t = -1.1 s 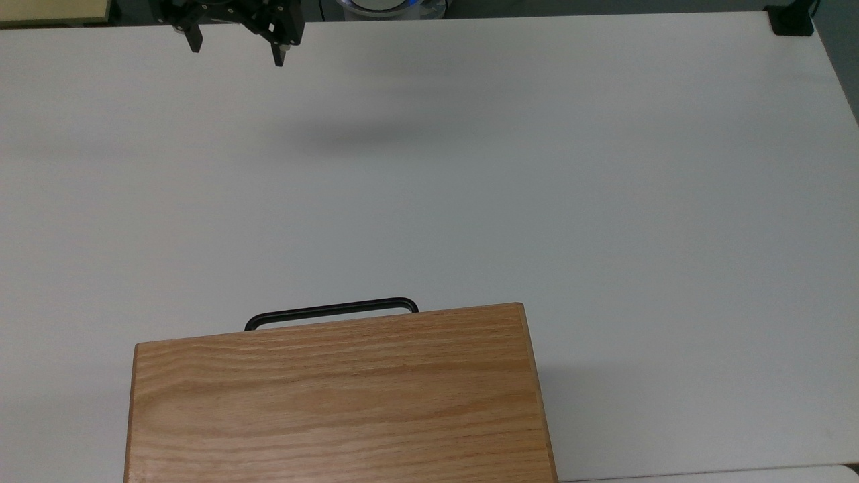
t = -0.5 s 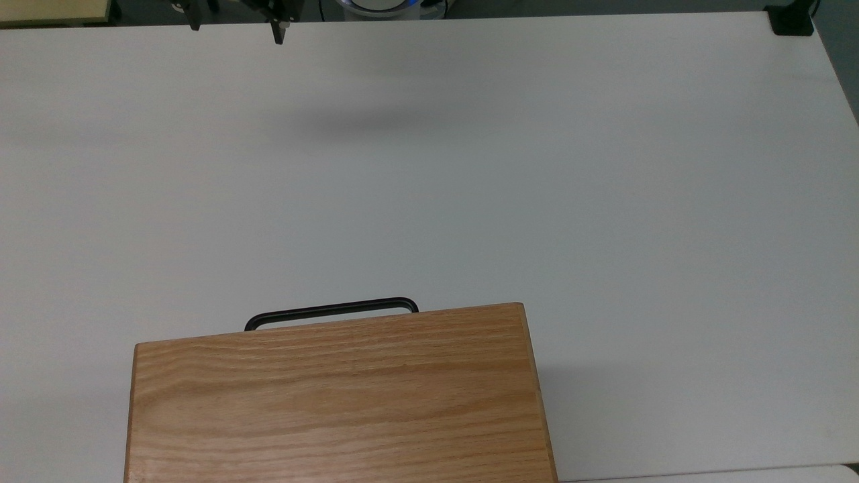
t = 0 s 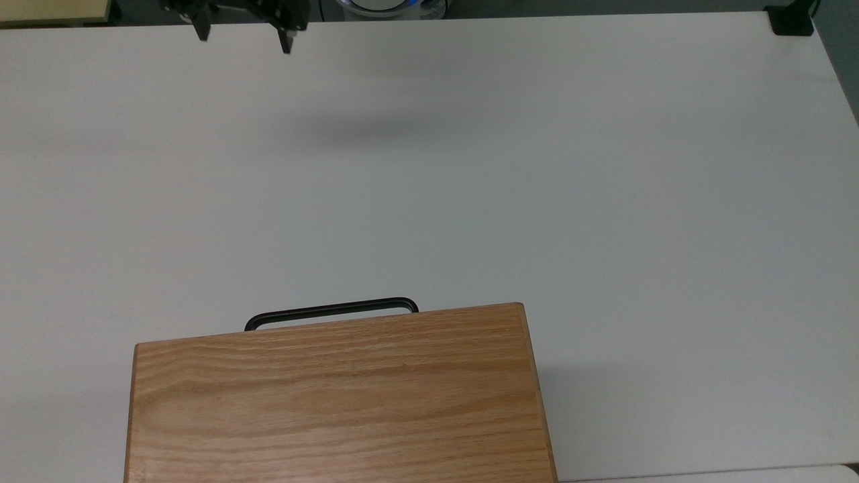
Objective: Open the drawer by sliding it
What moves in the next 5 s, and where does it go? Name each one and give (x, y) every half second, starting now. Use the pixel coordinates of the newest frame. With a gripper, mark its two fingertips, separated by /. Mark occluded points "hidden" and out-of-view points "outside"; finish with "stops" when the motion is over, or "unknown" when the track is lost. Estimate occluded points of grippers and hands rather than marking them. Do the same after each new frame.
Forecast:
gripper: (212, 37)/(285, 48) (237, 117)/(285, 148) (256, 207)/(261, 247) (324, 271)/(327, 306) (337, 311)/(338, 328) (316, 284)/(315, 291) (320, 269)/(319, 280) (328, 296)/(328, 308) (315, 295)/(314, 309) (274, 275)/(271, 288) (293, 293)/(291, 308)

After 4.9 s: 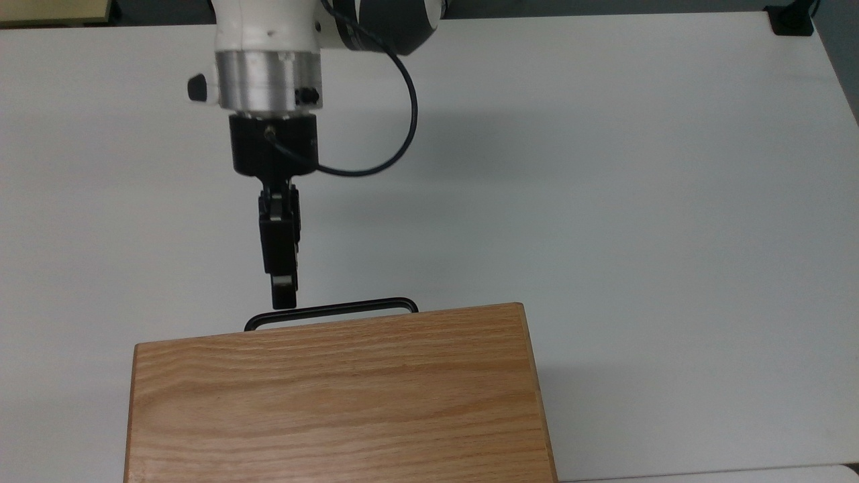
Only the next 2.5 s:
wooden drawer with black handle: (344, 432) (344, 432) (343, 418) (340, 364) (336, 279) (336, 226)
gripper: (289, 288)/(287, 304) (313, 305)/(313, 320) (329, 317)/(330, 324) (327, 255)/(328, 261) (326, 164)/(328, 170) (328, 127)/(331, 133)

